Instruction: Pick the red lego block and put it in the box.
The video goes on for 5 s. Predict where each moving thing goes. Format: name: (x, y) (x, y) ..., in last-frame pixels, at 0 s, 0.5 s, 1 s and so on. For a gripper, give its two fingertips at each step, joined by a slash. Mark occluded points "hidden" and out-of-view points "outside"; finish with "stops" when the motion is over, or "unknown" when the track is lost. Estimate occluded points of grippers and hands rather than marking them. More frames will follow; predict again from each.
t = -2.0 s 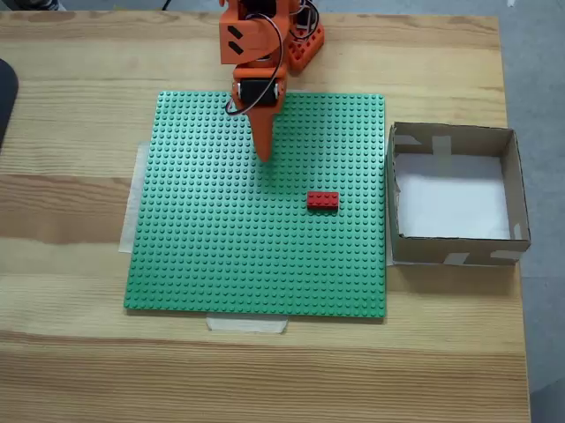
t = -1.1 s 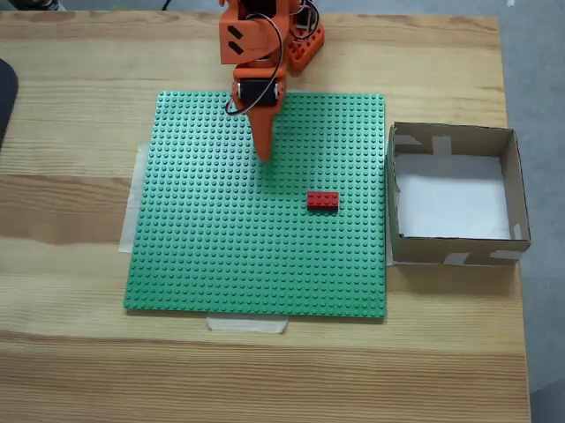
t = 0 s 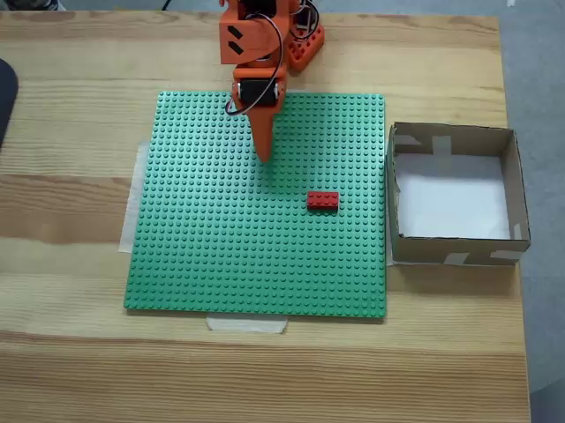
orange gripper: (264, 160)/(264, 157) (264, 160)/(264, 157) (264, 160)/(264, 157) (268, 160)/(268, 156) (269, 157)/(269, 153) (265, 146)/(265, 138) (265, 140)/(265, 126) (279, 143)/(278, 127) (293, 145)/(291, 128) (304, 165)/(301, 143) (313, 195)/(311, 166)

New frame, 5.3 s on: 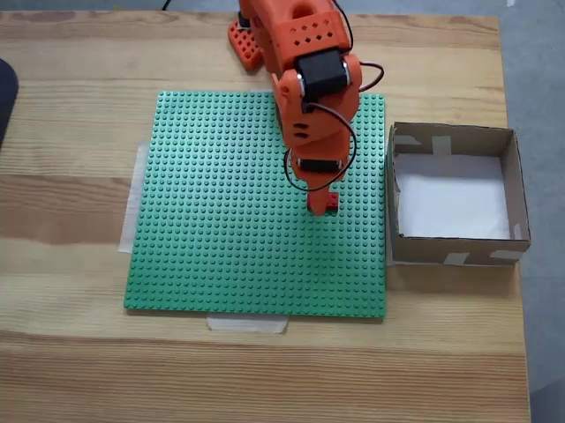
red lego block: (322, 200) (322, 200) (322, 200) (322, 200) (322, 201) (323, 200) (324, 196) (332, 189) (372, 174) (415, 161) (431, 166)
orange gripper: (319, 213)/(316, 181) (317, 216)/(318, 189) (318, 220)/(319, 194) (319, 228)/(320, 196) (322, 222)/(321, 197) (323, 213)/(322, 195) (324, 207)/(322, 191) (332, 200)/(330, 184) (373, 183)/(369, 169) (419, 169)/(412, 156) (437, 174)/(428, 160)

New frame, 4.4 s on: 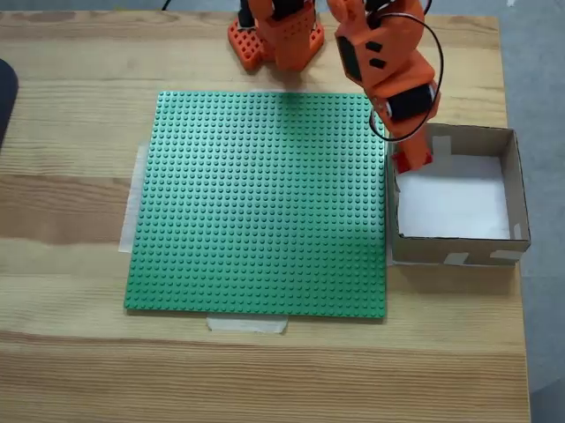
red lego block: (412, 160) (428, 165) (444, 169) (453, 172) (451, 191) (448, 203) stops
orange gripper: (416, 168)/(409, 155) (433, 173)/(425, 160) (451, 177)/(441, 164) (462, 180)/(450, 167) (464, 182)/(449, 165) (466, 176)/(451, 162) (426, 171)/(415, 161) (358, 169)/(354, 163) (298, 167)/(298, 163) (264, 164)/(264, 160) (255, 165)/(256, 161)

